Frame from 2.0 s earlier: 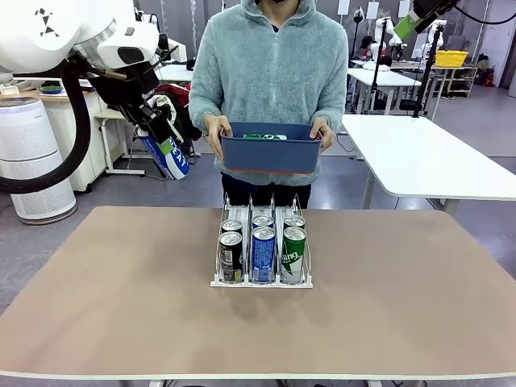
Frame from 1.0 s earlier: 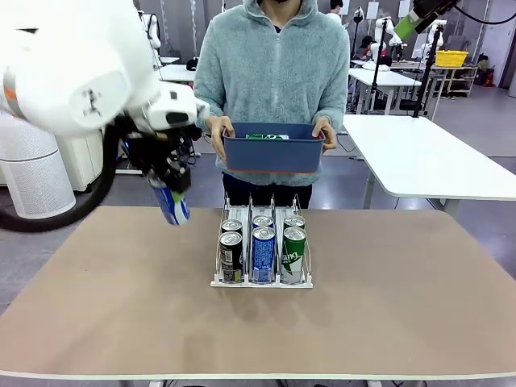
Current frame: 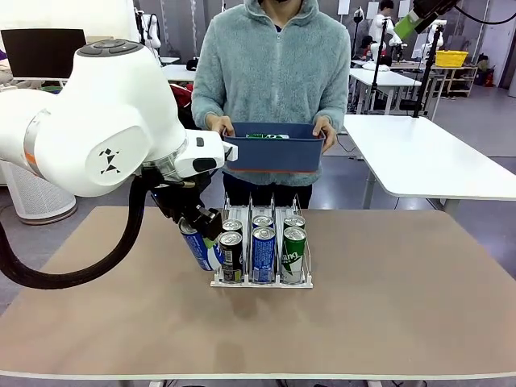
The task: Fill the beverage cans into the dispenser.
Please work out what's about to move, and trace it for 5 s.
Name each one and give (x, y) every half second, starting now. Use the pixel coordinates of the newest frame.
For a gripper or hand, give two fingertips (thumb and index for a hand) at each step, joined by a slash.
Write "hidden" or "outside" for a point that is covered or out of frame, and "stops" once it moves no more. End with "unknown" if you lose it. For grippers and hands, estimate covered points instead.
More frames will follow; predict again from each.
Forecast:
blue and white beverage can: (201, 244) (223, 254) (263, 259) (265, 260) (263, 256) (262, 256) (258, 252) (255, 247) (252, 244) (254, 242) (255, 242)
blue and white beverage can: (263, 255) (263, 255) (263, 255) (263, 255) (263, 252) (263, 252) (262, 247) (262, 242) (261, 239) stops
blue and white beverage can: (262, 242) (262, 242) hidden hidden hidden hidden hidden (263, 231) stops
robot's left gripper: (210, 245)/(190, 234) (236, 256)/(212, 248) (277, 259)/(253, 250) (278, 262)/(255, 253) (275, 255)/(255, 244) (273, 256)/(253, 244) (272, 252)/(254, 241) (270, 247)/(251, 237) (260, 245)/(242, 236) stops

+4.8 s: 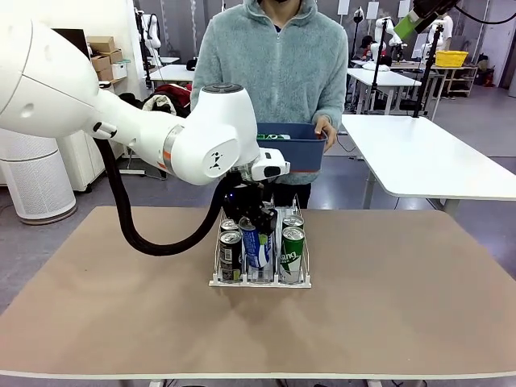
blue and white beverage can: (255, 242) (256, 243) (259, 245) (260, 253) stops
hand on the right: (316, 132)/(325, 150) (318, 132)/(326, 150) (318, 131)/(327, 149) (318, 130)/(327, 148) (318, 130)/(327, 148) (318, 130)/(326, 148) (318, 130)/(326, 148) (318, 129)/(326, 149) (319, 126)/(328, 153) (303, 102)/(309, 113) (281, 121)/(288, 131)
robot's left gripper: (263, 243)/(246, 234) (264, 244)/(247, 235) (268, 247)/(251, 236) (271, 256)/(255, 245) (270, 258)/(254, 247) (274, 258)/(251, 242) (276, 247)/(250, 230) (276, 249)/(250, 231) (277, 249)/(250, 231) (277, 249)/(250, 231) (271, 228)/(245, 210)

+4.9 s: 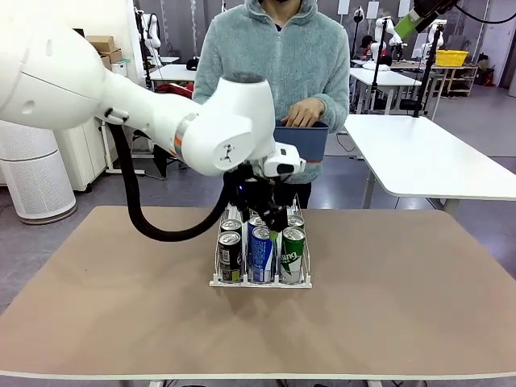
green and white beverage can: hidden hidden hidden (282, 121) (287, 111) (288, 110) (289, 105) (312, 72) (341, 34) (357, 84) (359, 94)
blue plastic bin: (278, 141) (280, 140) (279, 140) (277, 140) (278, 140) (278, 142) (274, 141) (263, 140) (249, 139) (231, 139) (229, 139)
hand on the left: outside (239, 125)/(234, 152) (238, 125)/(232, 152) (237, 126)/(230, 153) (237, 126)/(230, 153) (237, 127)/(231, 154) (234, 125)/(227, 152) (225, 123)/(215, 149) (214, 122)/(201, 146) (198, 122)/(183, 144) (196, 122)/(181, 143)
hand on the right: (282, 121)/(288, 131) (276, 122)/(287, 131) (274, 120)/(286, 131) (278, 110)/(283, 126) (287, 100)/(285, 121) (287, 100)/(285, 121) (288, 94)/(288, 114) (305, 74)/(310, 83) (326, 50)/(337, 46) (337, 85)/(360, 98) (339, 93)/(365, 110)
robot's left gripper: (273, 237)/(247, 220) (251, 187)/(227, 168) (210, 148)/(194, 132) (182, 117)/(166, 103) (185, 110)/(168, 98) (174, 60)/(157, 54) (170, 43)/(154, 38) stops

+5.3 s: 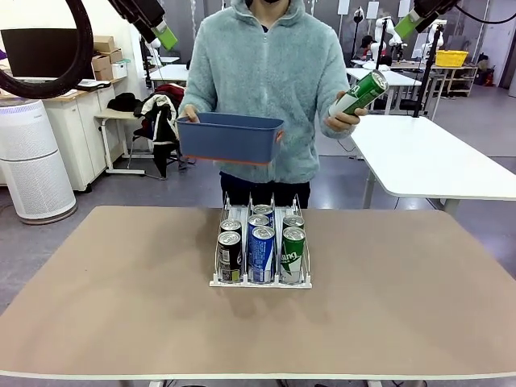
green and white beverage can: (359, 95) (363, 99) (364, 100) (364, 100) (364, 101) (365, 101) stops
blue plastic bin: (230, 139) (248, 139) (256, 140) stops
hand on the left: (198, 122)/(182, 143) (213, 124)/(199, 146) (220, 127)/(208, 149) stops
robot's right gripper: (412, 34)/(394, 39) (412, 34)/(394, 39) (412, 34)/(394, 39) (412, 34)/(394, 39) (411, 41)/(394, 45) (405, 60)/(389, 62) (403, 63)/(387, 65) (395, 73)/(380, 74) (390, 85)/(376, 85) (388, 91)/(374, 92) (382, 95)/(368, 95)

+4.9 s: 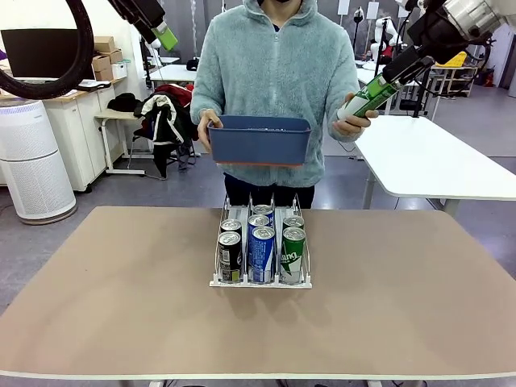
green and white beverage can: (368, 98) (367, 100) (367, 101) (366, 101) (365, 101) (365, 101) (365, 102) (365, 103) (365, 103) (368, 109) (392, 161)
blue plastic bin: (259, 141) (258, 141) (258, 141) (257, 141) (257, 141) (257, 141) (254, 143) (248, 148) (249, 144) (268, 141) (269, 141)
hand on the left: (222, 127)/(210, 151) (222, 127)/(210, 151) (222, 127)/(210, 151) (220, 127)/(209, 151) (219, 127)/(208, 151) (219, 128)/(208, 151) (216, 129)/(205, 152) (209, 136)/(199, 160) (210, 131)/(199, 158) (228, 129)/(218, 153) (230, 128)/(220, 152)
hand on the right: (347, 96)/(375, 114) (347, 97)/(375, 115) (347, 98)/(374, 116) (345, 97)/(373, 116) (345, 97)/(373, 115) (345, 96)/(374, 115) (345, 94)/(375, 119) (363, 117)/(401, 136) (327, 126)/(332, 163) (311, 123)/(319, 156) (311, 123)/(319, 155)
robot's right gripper: (383, 94)/(369, 93) (380, 98)/(366, 98) (370, 101)/(368, 101) (374, 99)/(365, 99) (373, 98)/(365, 97) (374, 98)/(365, 97) (373, 98)/(365, 98) (373, 99)/(365, 99) (373, 99)/(365, 99) (378, 105)/(368, 103) (401, 149)/(385, 152)

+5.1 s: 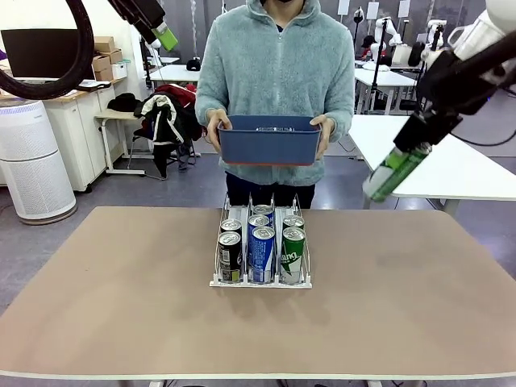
green and white beverage can: (397, 171) (397, 211) (396, 211) (385, 223) (352, 256) (328, 262) (314, 261) (312, 261) (306, 257) (300, 251) (298, 248)
green and white beverage can: (292, 255) (292, 255) (292, 255) (292, 255) (292, 255) (292, 255) (292, 255) (292, 255) (291, 251) (289, 244) (289, 239)
green and white beverage can: (292, 241) (292, 241) (292, 241) (292, 241) (292, 241) (292, 241) (292, 241) (292, 241) (292, 238) (291, 232) (289, 227)
robot's right gripper: (404, 160)/(389, 163) (403, 201)/(390, 206) (404, 199)/(391, 204) (391, 212)/(375, 218) (362, 244)/(340, 253) (335, 253)/(315, 262) (324, 247)/(305, 257) (325, 251)/(307, 260) (317, 246)/(299, 253) (313, 233)/(296, 241) (308, 237)/(292, 244)

